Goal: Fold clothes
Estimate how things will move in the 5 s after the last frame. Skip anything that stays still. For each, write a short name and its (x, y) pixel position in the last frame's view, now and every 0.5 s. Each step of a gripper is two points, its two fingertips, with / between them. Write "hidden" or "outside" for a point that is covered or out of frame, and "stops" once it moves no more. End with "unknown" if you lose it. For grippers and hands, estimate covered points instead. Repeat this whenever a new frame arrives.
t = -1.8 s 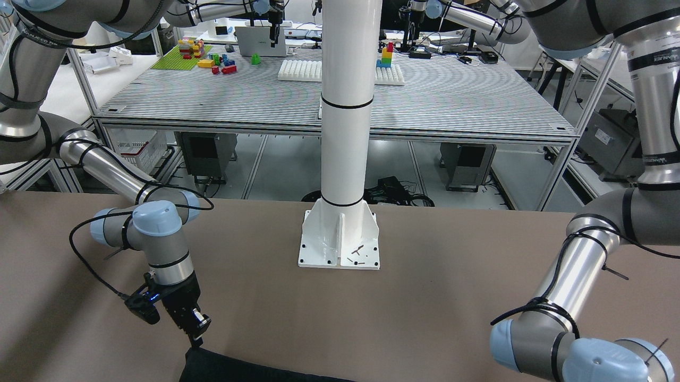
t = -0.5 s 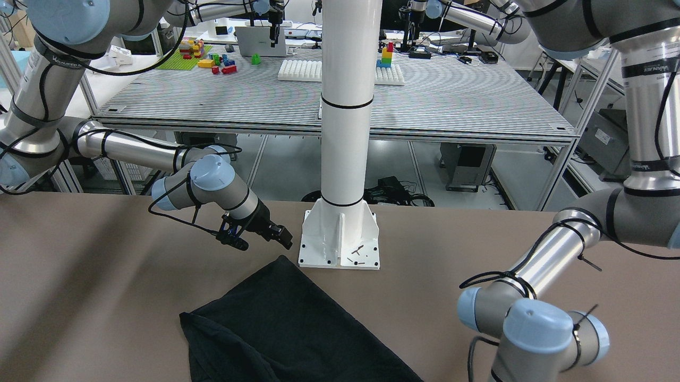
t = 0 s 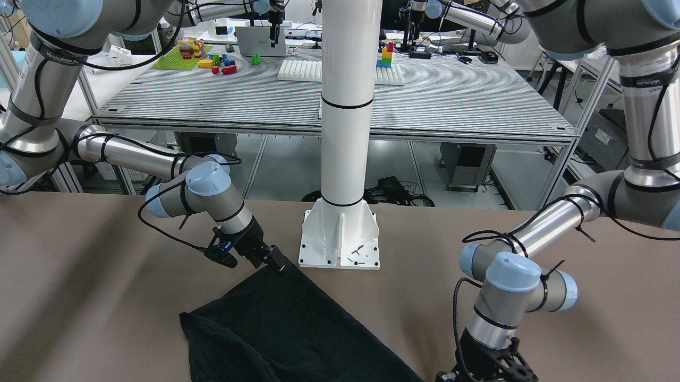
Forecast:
black garment: (290, 335) (290, 335) (290, 335) (296, 336) (312, 339) (331, 344) (341, 353) stops
left gripper: (260, 265)/(284, 270) (258, 271)/(280, 275) (256, 272)/(279, 276) (255, 272)/(279, 277) (253, 275)/(277, 280) (251, 279)/(274, 289) (245, 290)/(269, 301) (262, 303)/(293, 307) (279, 315)/(317, 313) (290, 330)/(327, 325) (293, 335)/(325, 330)

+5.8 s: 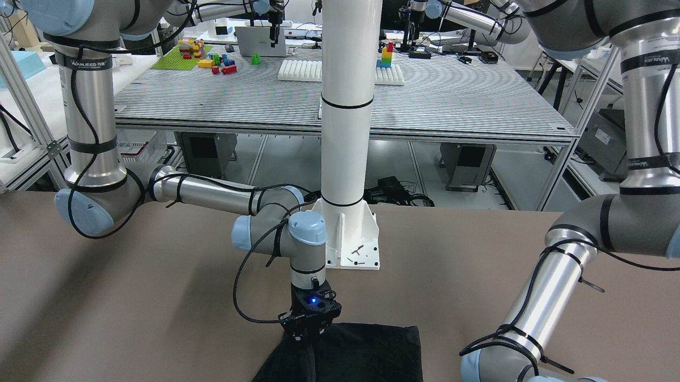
black garment: (341, 353) (341, 353) (340, 353) (334, 350) (333, 350) (333, 350) (333, 350) (333, 350) (332, 350) (328, 349) (325, 348)
left gripper: (299, 342)/(320, 337) (296, 337)/(309, 335) (292, 331)/(297, 331) (274, 326)/(280, 326) (266, 336)/(278, 335) (260, 347)/(277, 345) (266, 358)/(281, 357) (271, 370)/(285, 369) (276, 380)/(289, 380) outside outside

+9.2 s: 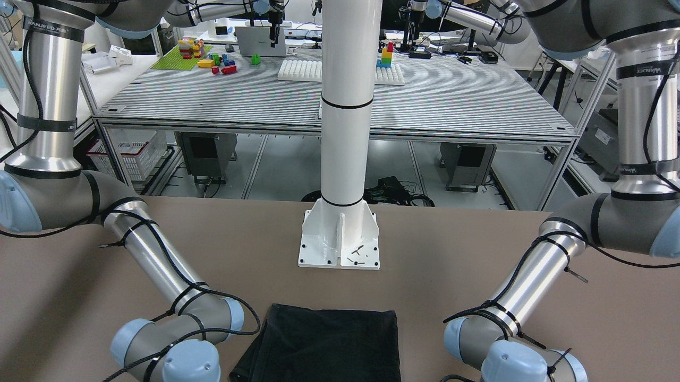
left gripper: outside outside outside outside (297, 308)/(285, 326) (297, 307)/(288, 322) (294, 310)/(288, 318) (291, 310)/(287, 316) (289, 306)/(285, 311) (288, 299)/(283, 304) (287, 296)/(282, 300)

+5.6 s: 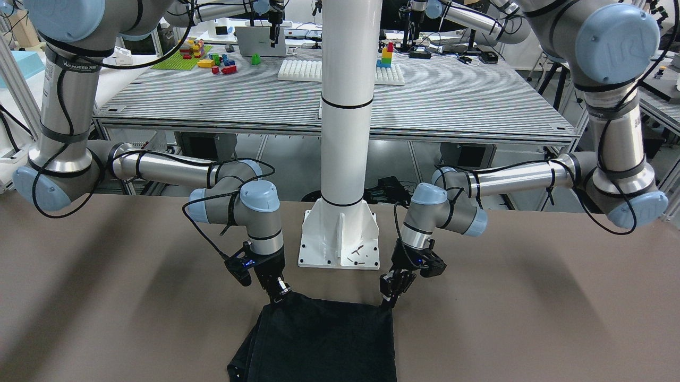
black garment: (318, 343) (319, 341) (318, 334) (316, 340) (331, 365) (358, 381) hidden hidden hidden hidden hidden
left gripper: (286, 296)/(282, 300) (286, 295)/(282, 299) (277, 289)/(272, 294) (263, 313)/(259, 317) (258, 355)/(254, 361) outside outside outside outside outside outside
right gripper: (385, 306)/(390, 307) (387, 294)/(391, 295) (388, 282)/(393, 283) (392, 300)/(397, 302) (396, 341)/(402, 343) outside outside outside outside outside outside

